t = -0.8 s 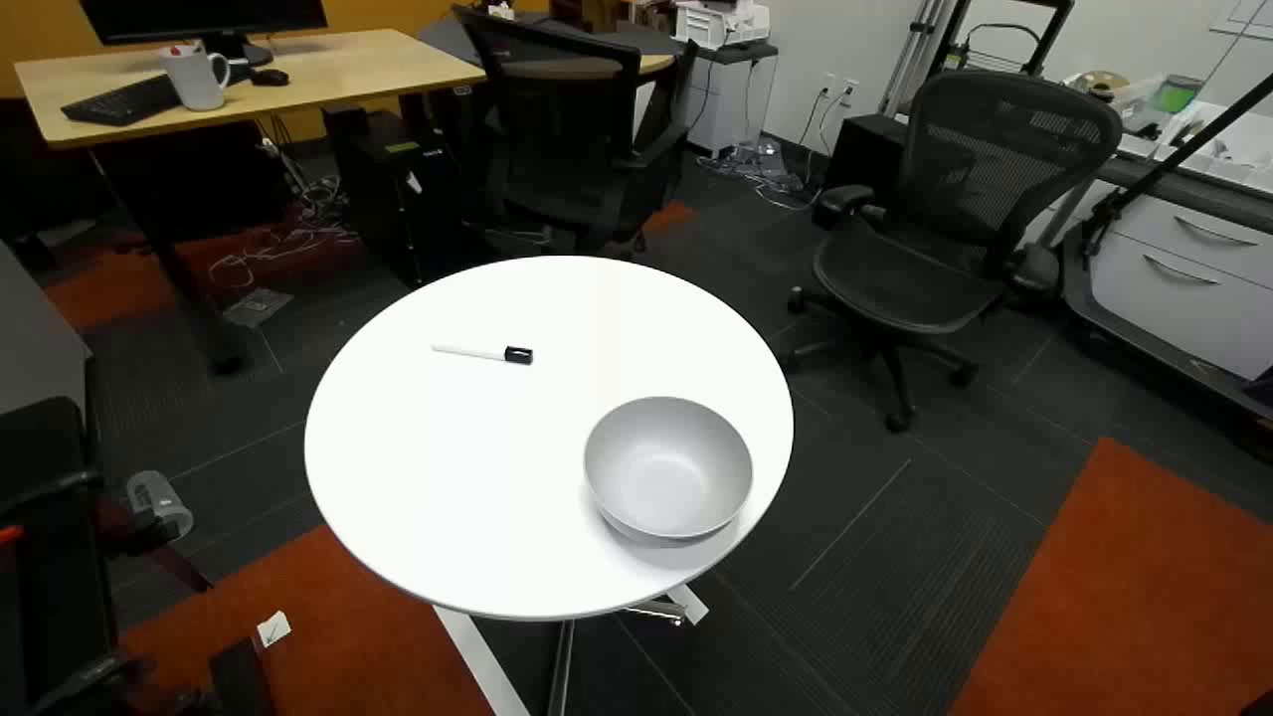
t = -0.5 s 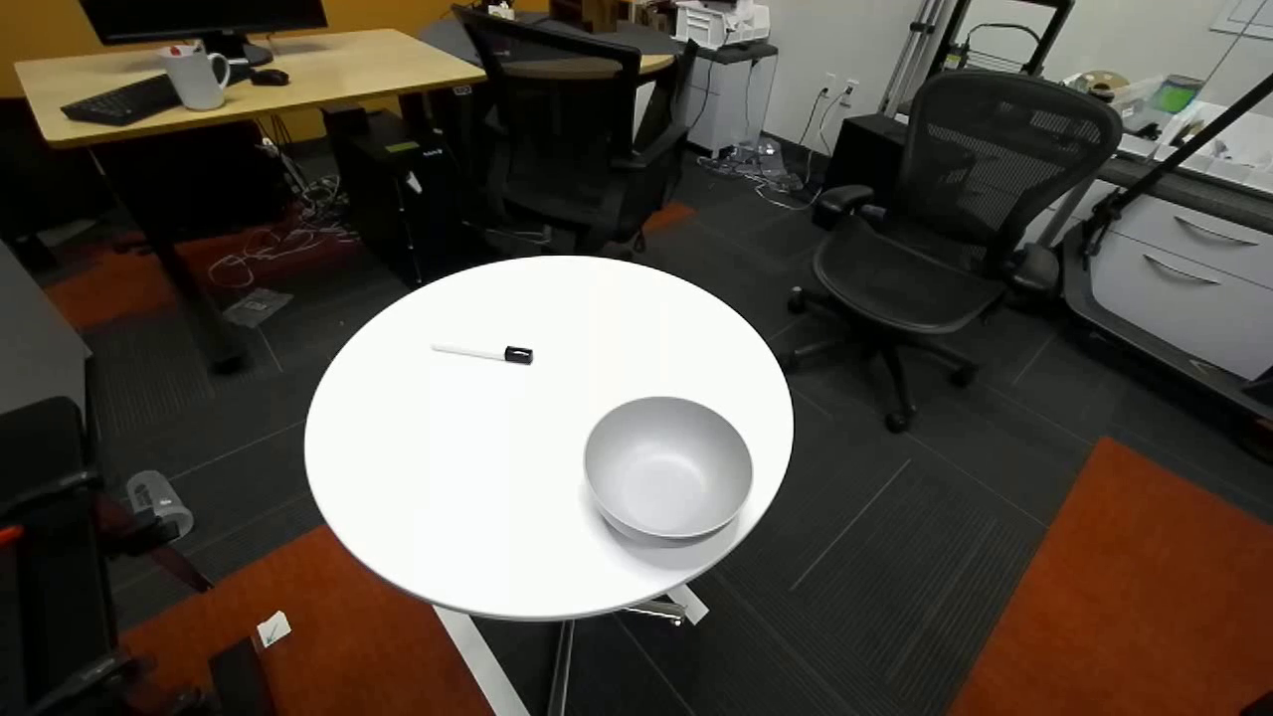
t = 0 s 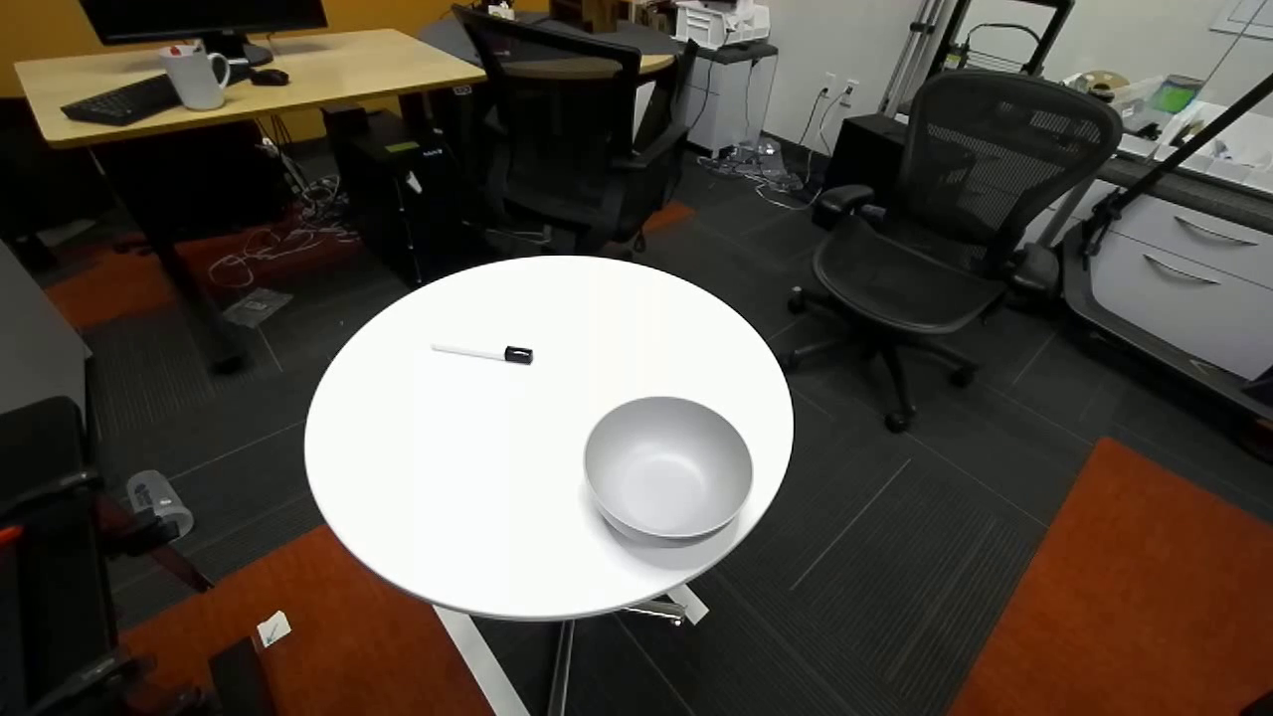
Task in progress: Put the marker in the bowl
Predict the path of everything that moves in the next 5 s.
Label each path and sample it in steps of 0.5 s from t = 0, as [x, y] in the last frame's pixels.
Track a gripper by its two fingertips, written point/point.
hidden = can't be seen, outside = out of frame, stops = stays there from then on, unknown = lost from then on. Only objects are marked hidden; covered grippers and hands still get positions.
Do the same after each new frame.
white marker with black cap: [483, 352] [483, 352] [483, 352] [483, 352] [483, 352] [483, 352] [483, 352] [483, 352] [485, 349] [496, 332] [537, 307]
gripper: outside [185, 175]/[194, 124] [338, 229]/[351, 178] [425, 285]/[443, 238] [454, 316]/[470, 273] [458, 338]/[477, 297] [461, 352]/[482, 311] [459, 363]/[481, 325] [468, 357]/[478, 339] [480, 341]/[485, 332] [517, 313]/[525, 303]

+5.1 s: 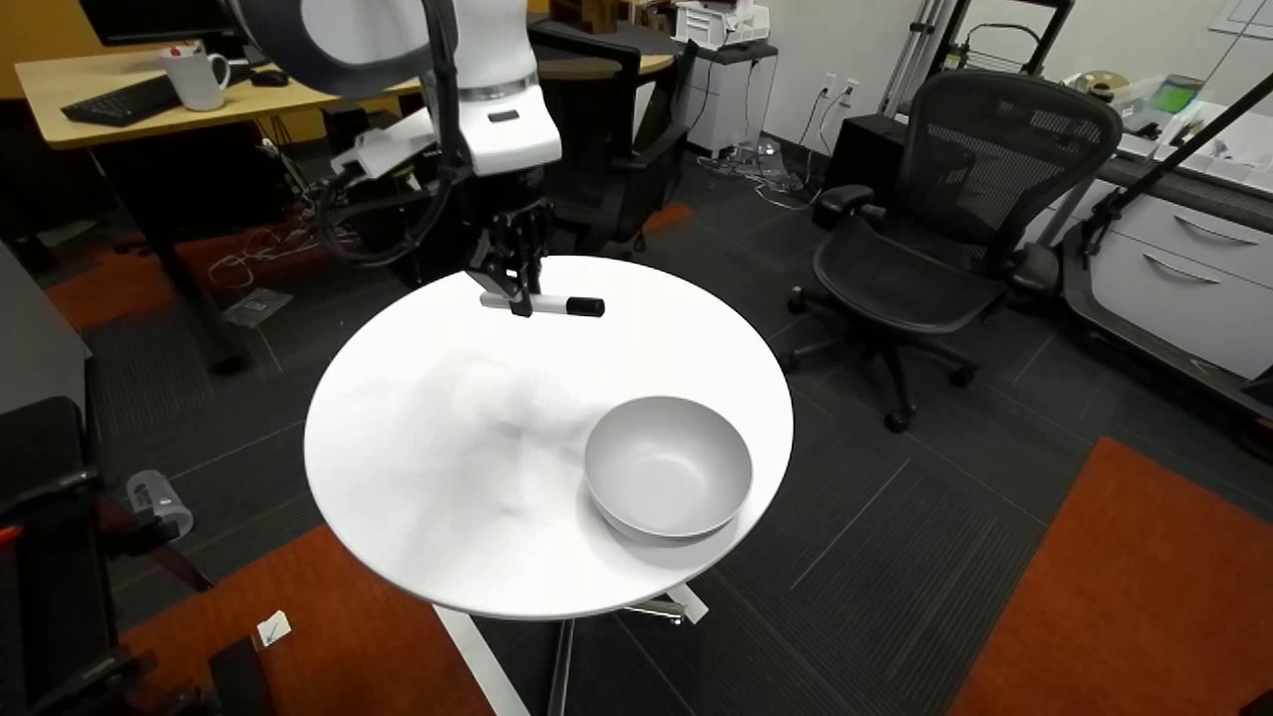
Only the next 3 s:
white marker with black cap: [543, 304] [593, 315] [595, 318] [618, 350] [658, 385] [663, 446] [658, 473]
gripper: [525, 312]/[533, 302] [574, 326]/[584, 314] [573, 329]/[583, 317] [592, 357]/[603, 346] [636, 389]/[647, 377] [659, 427]/[676, 410] [649, 441]/[695, 393]

